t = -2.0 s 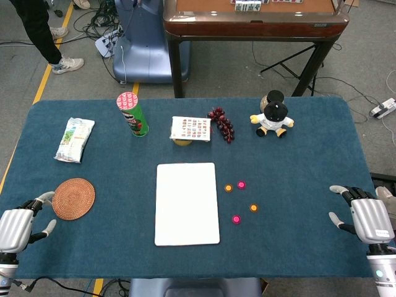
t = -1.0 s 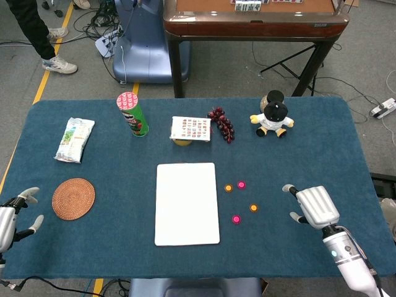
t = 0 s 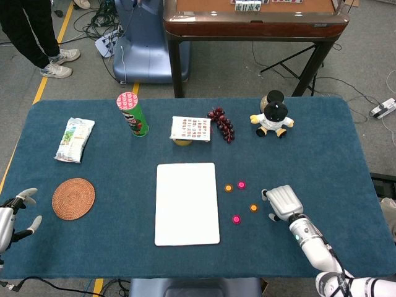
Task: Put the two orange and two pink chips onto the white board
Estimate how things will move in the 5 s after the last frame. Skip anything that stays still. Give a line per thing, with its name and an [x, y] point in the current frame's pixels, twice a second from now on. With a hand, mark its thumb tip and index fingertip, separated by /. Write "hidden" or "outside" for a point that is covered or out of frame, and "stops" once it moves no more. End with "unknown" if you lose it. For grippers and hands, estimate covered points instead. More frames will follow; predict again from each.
orange chip: [254, 208] [254, 208] [254, 208] [254, 209] [252, 209] [227, 204] [205, 210] [199, 217] stops
left robot hand: [41, 217]/[37, 189] [40, 217]/[36, 189] [40, 217]/[36, 189] [38, 217]/[35, 189] [39, 217]/[35, 190] [29, 216]/[24, 192] [11, 217]/[6, 195] [4, 217]/[0, 196] [5, 216]/[0, 195] stops
right robot hand: [270, 215]/[264, 199] [262, 215]/[257, 200] [258, 215]/[253, 202] [256, 214]/[252, 203] [254, 213]/[251, 204] [230, 209]/[226, 199] [209, 215]/[203, 205] [205, 219]/[192, 200] [219, 205]/[208, 184] [230, 196]/[220, 177] [231, 194]/[225, 181]

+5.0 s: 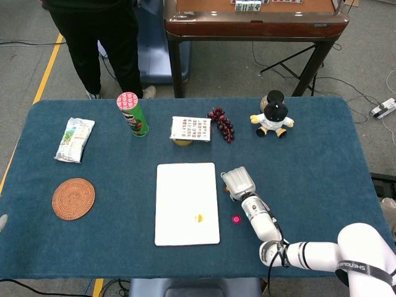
orange chip: [228, 188] [228, 189] [227, 189] [220, 190] [205, 193] [196, 195] stops
right robot hand: [231, 194]/[225, 181] [230, 194]/[226, 183] [230, 194]/[225, 183] [223, 195]/[218, 185] [208, 198]/[202, 187] [206, 203]/[198, 189] [220, 209]/[210, 191] [240, 222]/[230, 206] [241, 225]/[232, 210] [240, 225]/[233, 214] [237, 223]/[230, 213]

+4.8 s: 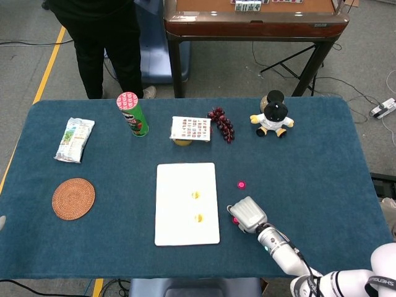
pink chip: [236, 220] [229, 216] [218, 211] [197, 207] [179, 211] [168, 214] stops
left robot hand: [5, 217]/[0, 198] [4, 223]/[0, 205] [4, 229]/[0, 210] [6, 230]/[2, 210] [6, 231]/[1, 211] [6, 231]/[3, 213] [6, 232]/[3, 214] [6, 233]/[3, 215] [9, 233]/[6, 215] [12, 234]/[10, 215] [14, 234]/[11, 215]
right robot hand: [239, 225]/[233, 215] [232, 221]/[226, 210] [222, 216]/[215, 206] [200, 212]/[193, 201] [183, 215]/[175, 205] [171, 218]/[163, 208] [171, 219]/[161, 206] [174, 219]/[159, 201] [205, 204]/[193, 185] [236, 192]/[226, 172] [246, 192]/[238, 174]

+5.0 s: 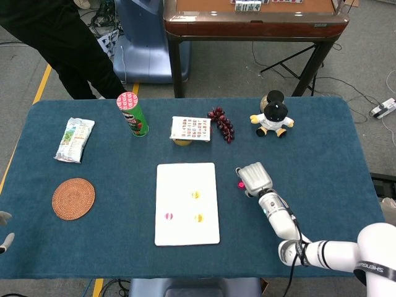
pink chip: [241, 184] [241, 184] [241, 185] [236, 186] [212, 184] [185, 190] hidden hidden hidden [168, 205] [168, 205]
left robot hand: [14, 234]/[11, 215] [14, 234]/[11, 216] [13, 235]/[10, 217] [12, 236]/[10, 217] [13, 235]/[11, 217] [12, 235]/[10, 217] [13, 236]/[10, 218] [13, 236]/[11, 218] [14, 236]/[12, 218] [16, 236]/[14, 217] [22, 229]/[21, 210]
right robot hand: [246, 192]/[238, 174] [248, 192]/[241, 177] [245, 192]/[240, 179] [239, 191]/[234, 180] [216, 190]/[210, 179] [189, 194]/[182, 184] [176, 200]/[169, 190] [172, 205]/[165, 196] [171, 208]/[160, 195] [178, 205]/[163, 186] [222, 197]/[208, 176]

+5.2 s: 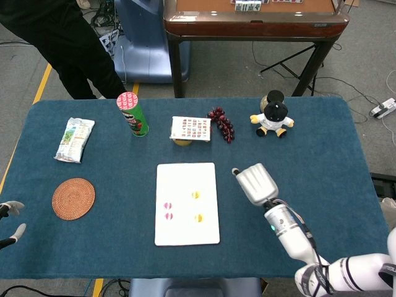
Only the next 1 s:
left robot hand: [25, 225]/[24, 205] [39, 220]/[40, 199] [46, 225]/[47, 202]
right robot hand: [248, 193]/[234, 172] [300, 207]/[295, 183] [335, 219]/[336, 196]

